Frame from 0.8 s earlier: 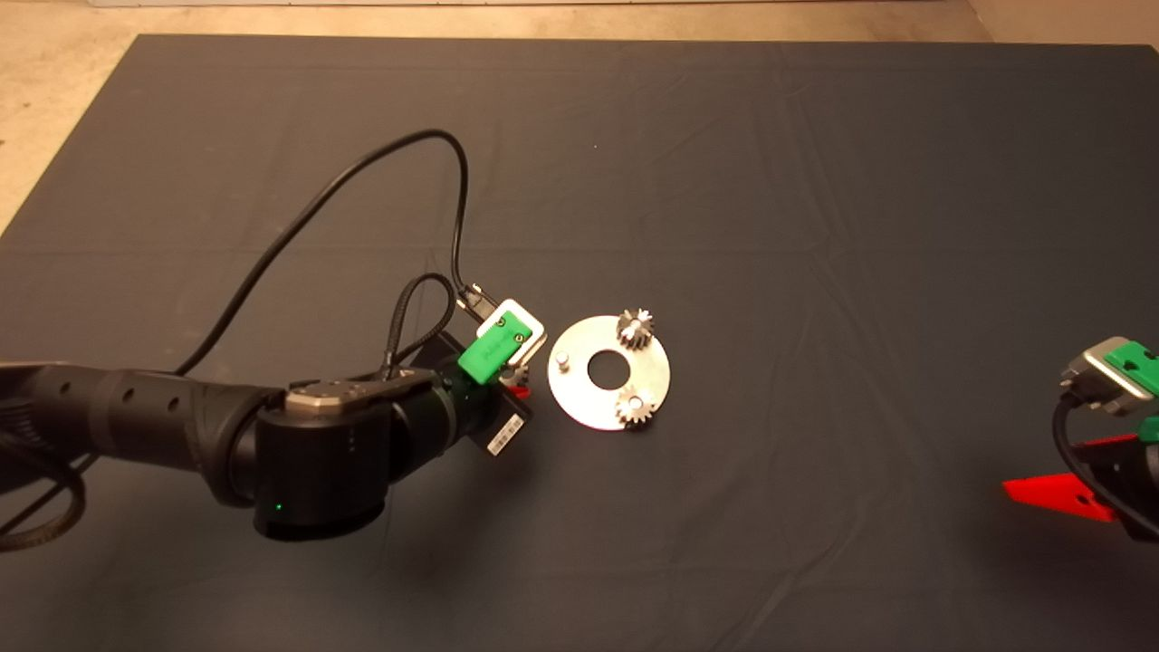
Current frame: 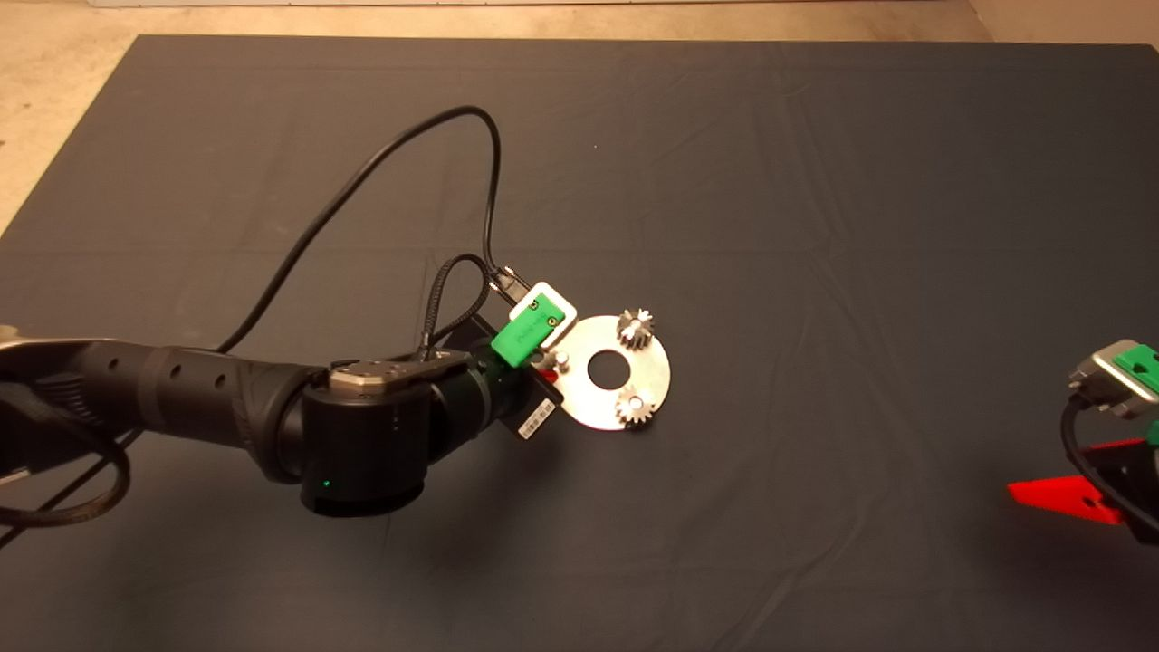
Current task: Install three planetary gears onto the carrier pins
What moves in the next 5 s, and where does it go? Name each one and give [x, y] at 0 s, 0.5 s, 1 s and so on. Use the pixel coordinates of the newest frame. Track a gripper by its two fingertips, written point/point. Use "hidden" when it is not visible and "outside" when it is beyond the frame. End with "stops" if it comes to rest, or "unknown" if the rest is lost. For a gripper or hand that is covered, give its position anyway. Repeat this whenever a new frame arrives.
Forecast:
small silver gear: [543, 360] [558, 359] [563, 355] [568, 359] [569, 360] [570, 359] [570, 359] [566, 353] stops
robot's left gripper: [529, 352]/[543, 365] [550, 354]/[564, 366] [553, 351]/[566, 363] [558, 358]/[571, 369] [558, 358]/[571, 370] [558, 357]/[571, 369] [558, 356]/[571, 368] [555, 344]/[567, 356] stops
robot's right gripper: [1019, 485]/[1072, 458] [1018, 484]/[1070, 458] [1018, 484]/[1070, 458] [1024, 485]/[1077, 459] [1028, 486]/[1081, 460] [1037, 495]/[1091, 468] [1051, 504]/[1106, 477] stops

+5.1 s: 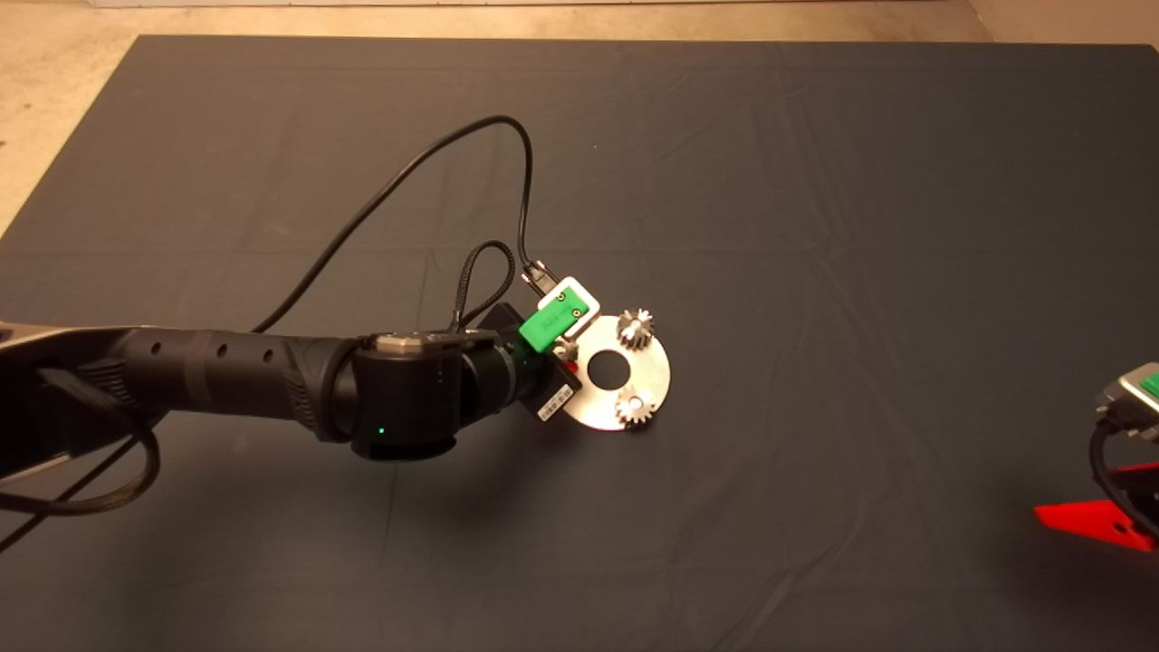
robot's left gripper: [552, 348]/[563, 360] [553, 349]/[564, 361] [553, 353]/[564, 365] [554, 358]/[565, 370] [556, 356]/[566, 368] [555, 355]/[566, 368] [553, 354]/[567, 370] [546, 353]/[566, 375] [537, 354]/[560, 381] [474, 405]/[500, 441] [415, 471]/[456, 493]
robot's right gripper: [1046, 508]/[1099, 480] [1046, 507]/[1098, 480] [1045, 507]/[1097, 479] [1044, 507]/[1095, 479] [1042, 506]/[1094, 479] [1042, 506]/[1094, 478] [1042, 506]/[1094, 479] [1041, 506]/[1092, 478] [1040, 508]/[1091, 479] [966, 505]/[1005, 468] [753, 549]/[787, 496]

